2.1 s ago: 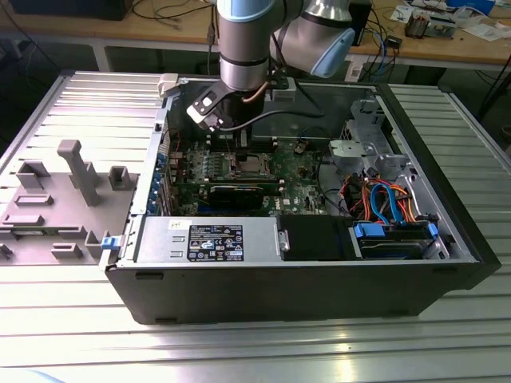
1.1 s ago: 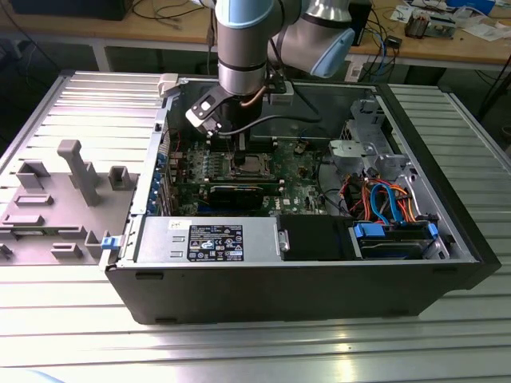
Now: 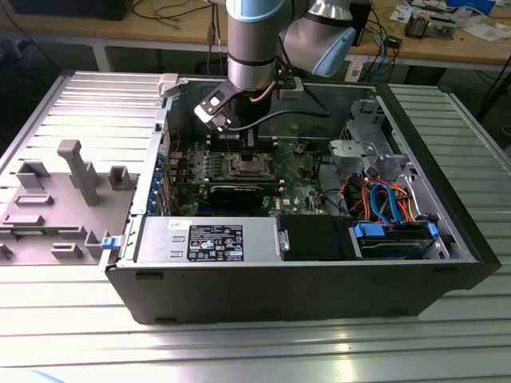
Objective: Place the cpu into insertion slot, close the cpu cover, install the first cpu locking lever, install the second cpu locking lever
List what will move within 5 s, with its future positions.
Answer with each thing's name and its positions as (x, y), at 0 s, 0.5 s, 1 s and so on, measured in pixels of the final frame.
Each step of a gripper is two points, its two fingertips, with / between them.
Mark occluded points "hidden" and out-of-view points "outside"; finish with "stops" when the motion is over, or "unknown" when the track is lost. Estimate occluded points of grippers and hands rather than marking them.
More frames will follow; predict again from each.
gripper: (246, 160)/(246, 159) (246, 160)/(246, 159) (246, 160)/(246, 159) (246, 159)/(246, 159) (247, 155)/(247, 155) (247, 150)/(247, 150) stops

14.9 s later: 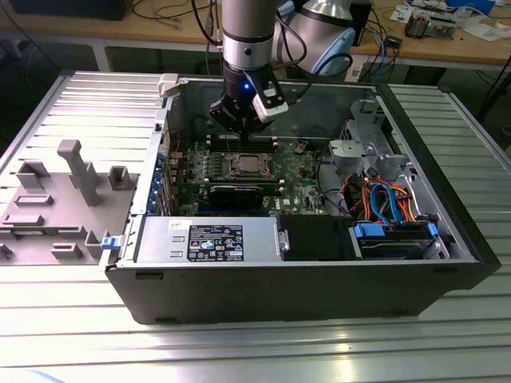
gripper: (244, 145)/(243, 145) (240, 145)/(240, 145) (239, 145)/(239, 145) (232, 145)/(231, 145) (227, 145)/(227, 145) (225, 145)/(225, 145) (222, 145)/(222, 145) (219, 145)/(219, 145) (218, 142)/(218, 142) (218, 138)/(218, 138) (219, 136)/(219, 136)

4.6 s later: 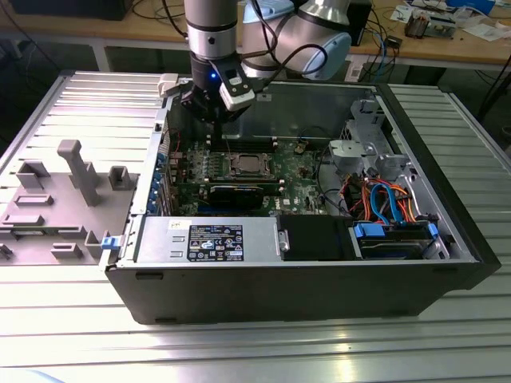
thin metal cpu locking lever: (228, 144) (232, 145) (237, 146) (241, 146) (246, 147) stops
gripper: (218, 137)/(218, 137) (219, 136)/(219, 136) (228, 136)/(228, 136) (235, 136)/(235, 136) (236, 137)/(236, 137) (236, 137)/(236, 137) (236, 137)/(236, 137) (236, 136)/(236, 136) (236, 136)/(236, 136) (237, 138)/(237, 138) (239, 139)/(239, 139)

